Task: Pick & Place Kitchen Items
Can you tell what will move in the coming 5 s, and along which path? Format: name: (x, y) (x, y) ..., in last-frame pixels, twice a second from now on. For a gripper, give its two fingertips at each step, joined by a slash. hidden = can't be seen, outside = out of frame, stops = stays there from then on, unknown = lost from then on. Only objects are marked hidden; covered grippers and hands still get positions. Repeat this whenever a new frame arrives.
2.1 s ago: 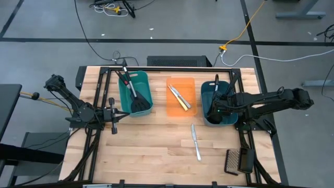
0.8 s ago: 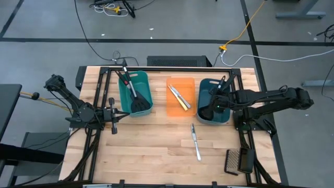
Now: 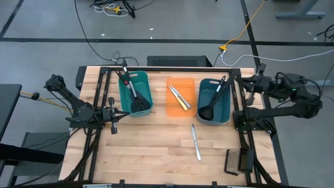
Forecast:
robot's left gripper: (130, 113)/(130, 114) (130, 113)/(130, 113) (130, 114)/(130, 115) (129, 114)/(129, 114) (129, 114)/(129, 114) (129, 114)/(129, 114) (130, 114)/(130, 115) (130, 115)/(130, 115) (130, 117)/(130, 118) (130, 117)/(130, 118) (130, 120)/(130, 120)
robot's right gripper: (233, 79)/(233, 79) (235, 89)/(235, 89) (225, 95)/(225, 95) (224, 98)/(224, 98) (219, 101)/(219, 101) (198, 107)/(198, 107) (187, 128)/(187, 128) (188, 145)/(191, 140) (194, 150)/(199, 146) (195, 149)/(199, 145) (194, 149)/(196, 146)

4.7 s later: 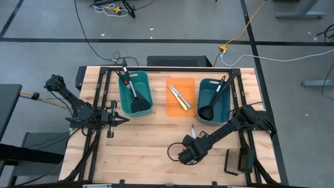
silver table knife: (196, 143) (192, 146) (191, 147) (190, 147) (186, 146) (176, 145) (173, 144) (172, 144) stops
robot's left gripper: (130, 120)/(130, 120) (130, 120)/(130, 120) (130, 120)/(130, 120) (135, 127)/(135, 127) (153, 142)/(153, 142) (160, 142)/(160, 142) (158, 141)/(158, 141) (157, 141)/(157, 141) stops
robot's right gripper: (194, 149)/(197, 145) (194, 150)/(195, 147) (193, 149)/(193, 147) (191, 148)/(191, 146) (188, 147)/(188, 145) (180, 146)/(180, 144) (178, 145)/(178, 143) (176, 145)/(176, 143) (175, 145)/(175, 143) (176, 146)/(176, 141) (187, 148)/(188, 141)

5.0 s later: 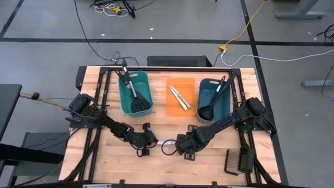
robot's right gripper: (187, 148)/(188, 141) (190, 149)/(191, 142) (187, 145)/(187, 139) (187, 143)/(187, 140) (187, 141)/(188, 140) (188, 142)/(188, 142) (187, 143)/(187, 142) (186, 143)/(186, 142) (186, 143)/(186, 142) (185, 143)/(185, 142) (185, 146)/(185, 141)

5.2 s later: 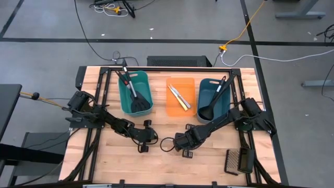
silver table knife: (173, 140) (172, 140) (174, 138) (184, 129) (198, 112) (205, 100) (202, 95) (200, 90) (191, 84) (182, 86) (179, 88)
robot's left gripper: (156, 139)/(156, 139) (156, 139)/(155, 140) (148, 141)/(147, 144) (131, 128)/(131, 128) (130, 126)/(130, 128) (130, 125)/(130, 126) stops
robot's right gripper: (184, 143)/(185, 141) (184, 142)/(184, 141) (184, 142)/(185, 141) (185, 134)/(185, 133) (199, 116)/(199, 115) (209, 109)/(210, 108) (208, 113)/(208, 112) (209, 105)/(209, 104) (199, 90)/(199, 89) (186, 94)/(187, 93) (187, 97)/(187, 97)

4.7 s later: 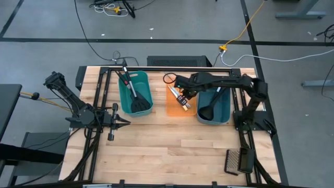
silver table knife: (178, 87) (179, 89) (180, 92) (181, 95) stops
robot's left gripper: (131, 123)/(131, 124) (131, 123)/(130, 125) (131, 123)/(130, 125) (131, 124)/(130, 125) (131, 124)/(130, 125) (131, 124)/(130, 125) (130, 117)/(130, 119) (127, 114)/(127, 115) (127, 116)/(127, 116) (128, 114)/(128, 114) (130, 113)/(130, 113)
robot's right gripper: (186, 95)/(187, 95) (187, 99)/(188, 98) (188, 103)/(188, 103) (186, 105)/(186, 105) (184, 106)/(186, 105) (184, 101)/(186, 99) (194, 102)/(194, 101) (214, 102)/(214, 102) (211, 105)/(210, 105) (209, 105)/(209, 104) (206, 105)/(206, 105)

